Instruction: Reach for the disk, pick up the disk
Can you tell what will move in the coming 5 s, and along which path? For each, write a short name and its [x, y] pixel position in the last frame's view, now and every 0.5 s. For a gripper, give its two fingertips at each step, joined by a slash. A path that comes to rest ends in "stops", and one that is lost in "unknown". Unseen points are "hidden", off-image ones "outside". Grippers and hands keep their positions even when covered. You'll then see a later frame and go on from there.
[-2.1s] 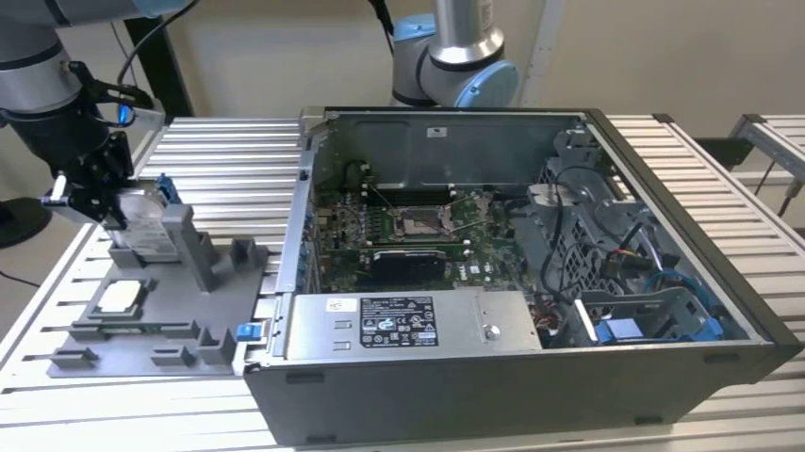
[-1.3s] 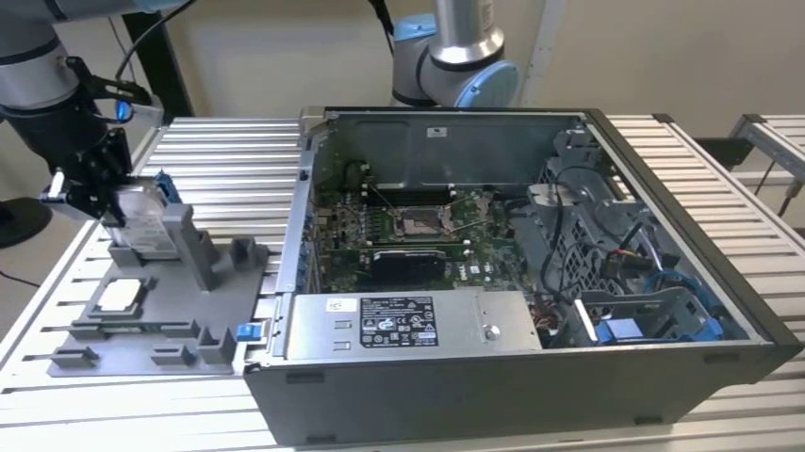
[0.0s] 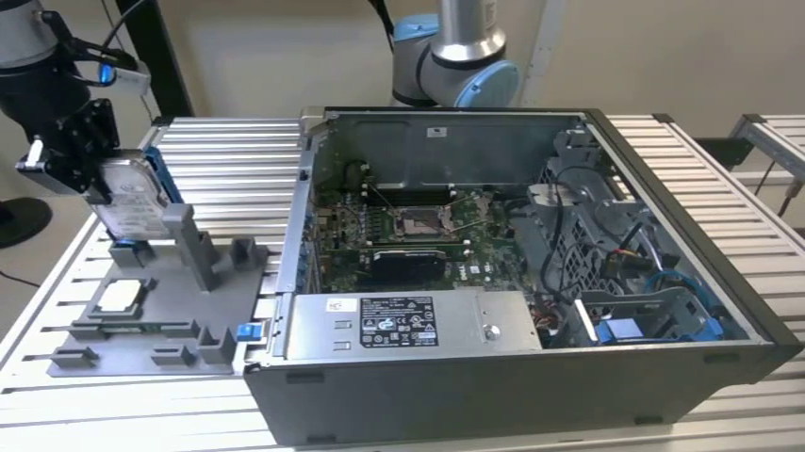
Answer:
hard disk in blue caddy: [140, 198] [137, 195] [134, 191] [132, 188] [131, 186] [129, 183] [128, 180] [126, 176] [125, 173] [123, 170] [121, 166]
gripper: [109, 196]/[109, 196] [107, 193]/[107, 193] [104, 188]/[104, 188] [102, 185]/[102, 185] [101, 183]/[101, 183] [100, 181]/[100, 181] [98, 177]/[98, 177] [96, 174]/[96, 174] [94, 171]/[94, 171] [92, 168]/[92, 168] [91, 164]/[91, 164]

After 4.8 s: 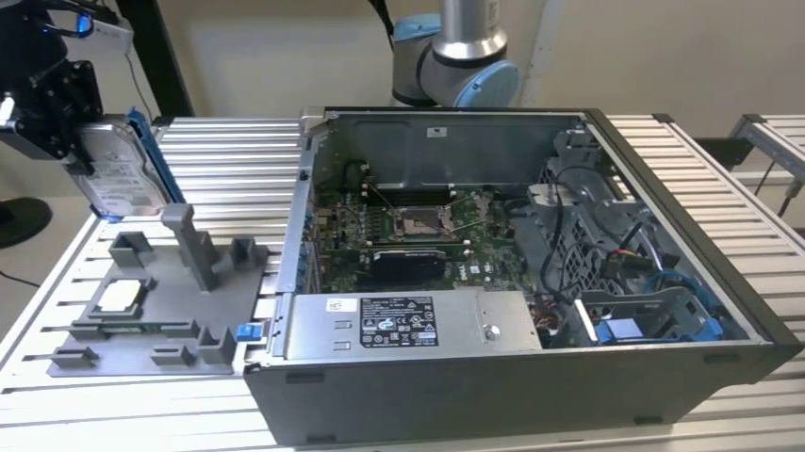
hard disk in blue caddy: [122, 168] [119, 162] [115, 156] [112, 149] [110, 142] [107, 135] [102, 127] [98, 120] [94, 113] [91, 107] [89, 101]
gripper: [92, 166]/[92, 166] [88, 160]/[88, 160] [83, 152]/[83, 152] [79, 144]/[79, 144] [76, 139]/[76, 139] [71, 131]/[71, 131] [67, 123]/[67, 123] [63, 115]/[63, 115] [58, 108]/[58, 108] [55, 103]/[55, 103] [52, 97]/[52, 97]

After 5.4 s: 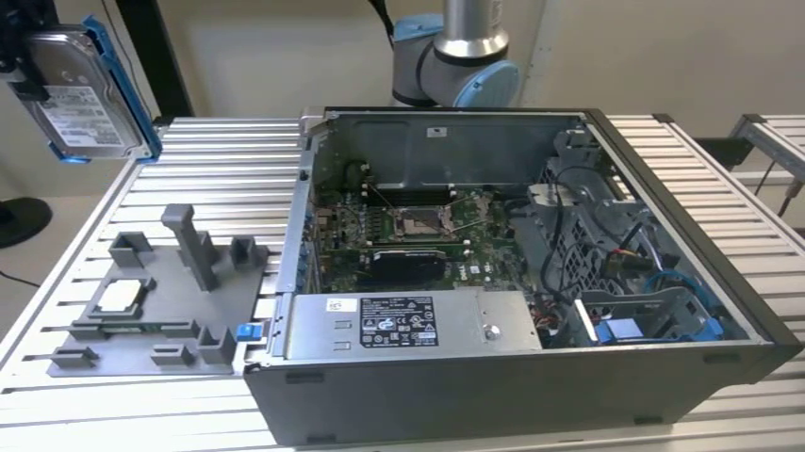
hard disk in blue caddy: [87, 97] [84, 92] [81, 85] [77, 77] [72, 68] [67, 59] [64, 51] [61, 45] [61, 43] [62, 43] [73, 42]
gripper: [49, 91]/[49, 91] [46, 86]/[46, 86] [42, 80]/[42, 80] [38, 71]/[38, 71] [32, 61]/[32, 61] [26, 52]/[26, 52] [21, 42]/[21, 42] [17, 35]/[17, 35] [16, 34]/[16, 34] [19, 34]/[19, 34] [33, 34]/[33, 34]

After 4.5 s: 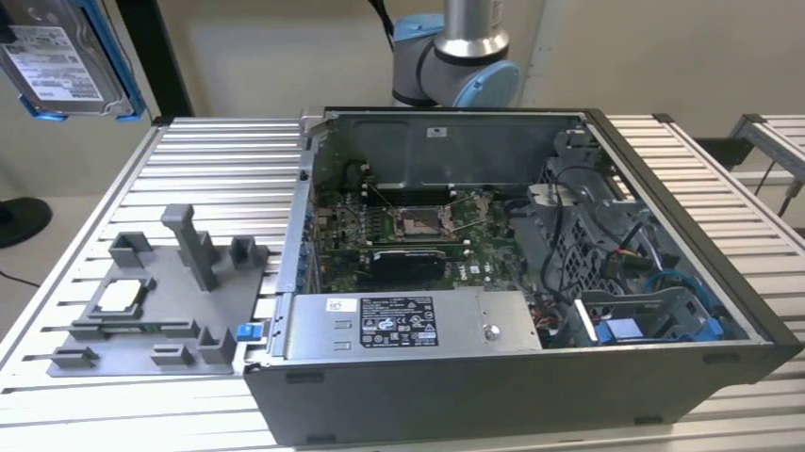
hard disk in blue caddy: [62, 43] [73, 42] [88, 41] [106, 41] [125, 41] [143, 41] [163, 41] [182, 41] [200, 41] [217, 41] [235, 42]
gripper: [19, 34]/[19, 34] [33, 34]/[33, 34] [52, 34]/[52, 34] [72, 34]/[72, 34] [92, 34]/[92, 34] [112, 34]/[112, 34] [132, 34]/[132, 34] [152, 34]/[152, 34] [171, 34]/[171, 34] [191, 34]/[191, 34] [209, 34]/[209, 34]

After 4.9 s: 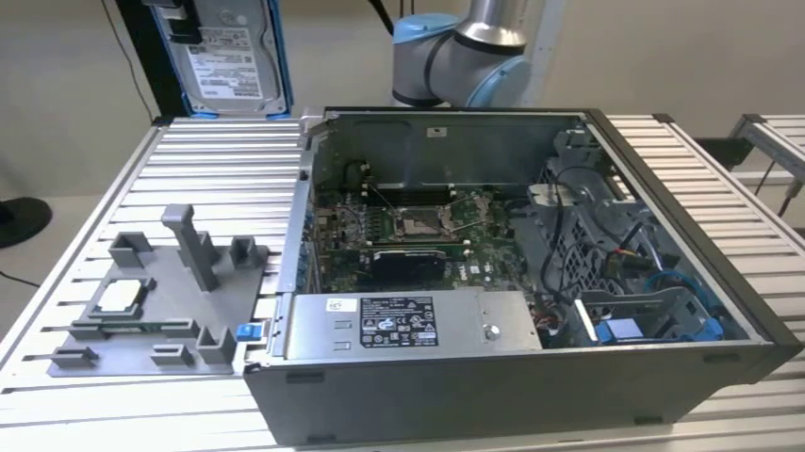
hard disk in blue caddy: [231, 41] [247, 42] [263, 42] [279, 43] [296, 43] [314, 43] [331, 43] [343, 43] [358, 43] [375, 43] [392, 43]
gripper: [206, 34]/[206, 34] [224, 34]/[224, 34] [241, 34]/[241, 34] [259, 34]/[259, 34] [279, 34]/[279, 34] [298, 34]/[298, 34] [315, 34]/[315, 34] [333, 34]/[333, 34] [350, 35]/[350, 35] [366, 35]/[366, 35] [382, 35]/[382, 35]

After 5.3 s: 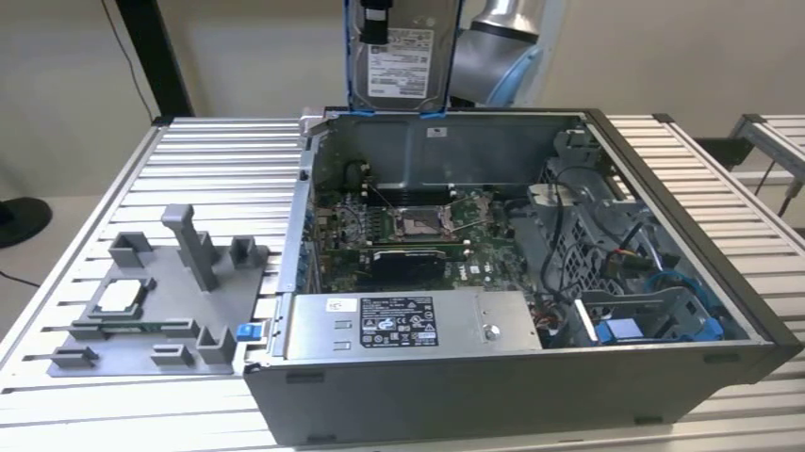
hard disk in blue caddy: [402, 43] [417, 43] [432, 44] [447, 44] [461, 44] [474, 44] [487, 44] [500, 44] [514, 44] [526, 44] [536, 44]
gripper: [392, 35]/[392, 35] [407, 35]/[407, 35] [423, 35]/[423, 35] [439, 35]/[439, 35] [454, 35]/[454, 35] [467, 35]/[467, 35] [481, 36]/[481, 36] [494, 36]/[494, 36] [508, 36]/[508, 36] [522, 36]/[522, 36] [535, 36]/[535, 36]

